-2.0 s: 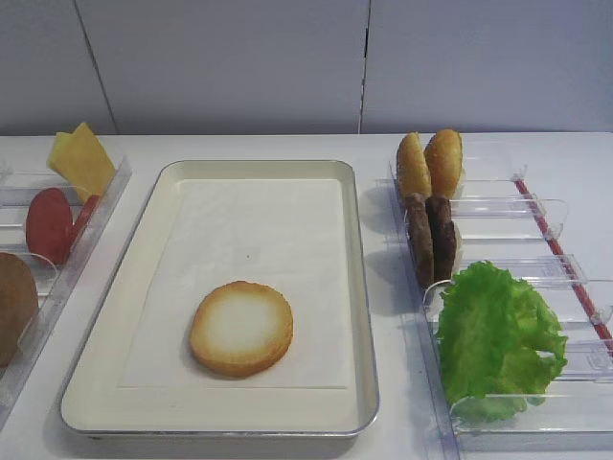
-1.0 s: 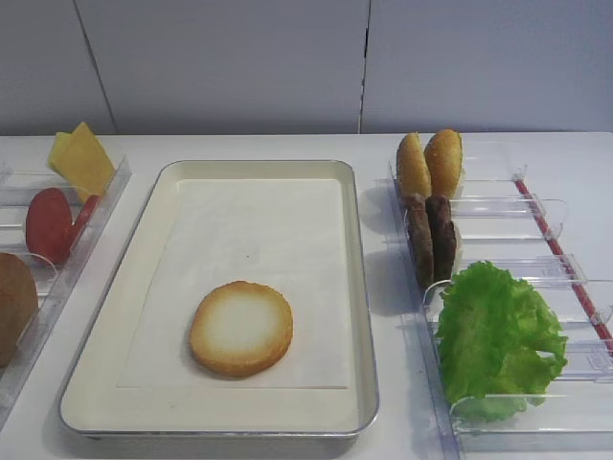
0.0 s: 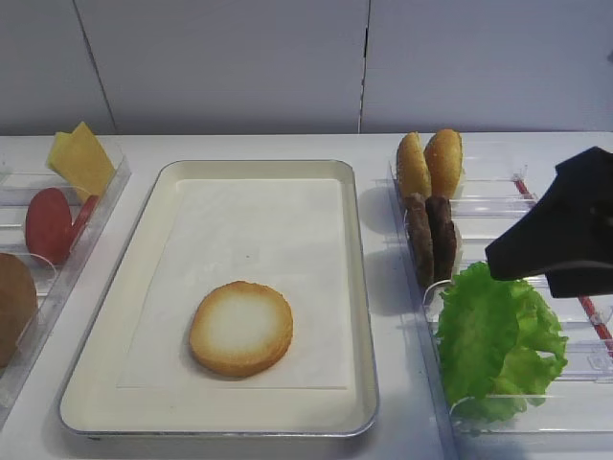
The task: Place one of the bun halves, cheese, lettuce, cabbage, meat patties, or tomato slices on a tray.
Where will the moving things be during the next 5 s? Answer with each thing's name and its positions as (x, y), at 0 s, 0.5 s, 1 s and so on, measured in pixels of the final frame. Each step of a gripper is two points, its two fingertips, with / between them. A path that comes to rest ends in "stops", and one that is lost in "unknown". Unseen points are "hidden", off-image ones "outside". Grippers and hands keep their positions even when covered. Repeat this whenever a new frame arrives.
green lettuce leaf: (477, 335) (482, 336) (481, 336) (481, 336) (481, 336) (480, 335) (482, 332) (478, 305) (421, 273) (307, 286) (192, 299)
robot's right gripper: (501, 263)/(545, 281) (468, 294)/(516, 301) (488, 275)/(541, 284) (476, 279)/(528, 291) (464, 285)/(509, 297) (474, 291)/(501, 297) (486, 296)/(491, 297) (493, 258)/(498, 259) (418, 219)/(423, 220) (261, 229)/(266, 229) (162, 252)/(168, 252)

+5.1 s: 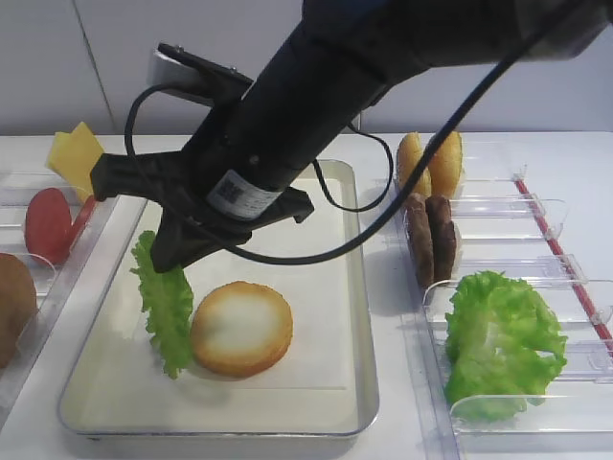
green lettuce leaf: (165, 302) (186, 335) (203, 337) (218, 331) (228, 328) (234, 329) stops
robot's right gripper: (158, 261)/(164, 261) (180, 290)/(186, 290) (232, 293)/(237, 292) (255, 293)/(260, 292) (244, 297)/(274, 289) (238, 280)/(297, 257) (240, 237)/(293, 204) (343, 142)/(400, 121) (545, 127)/outside outside outside

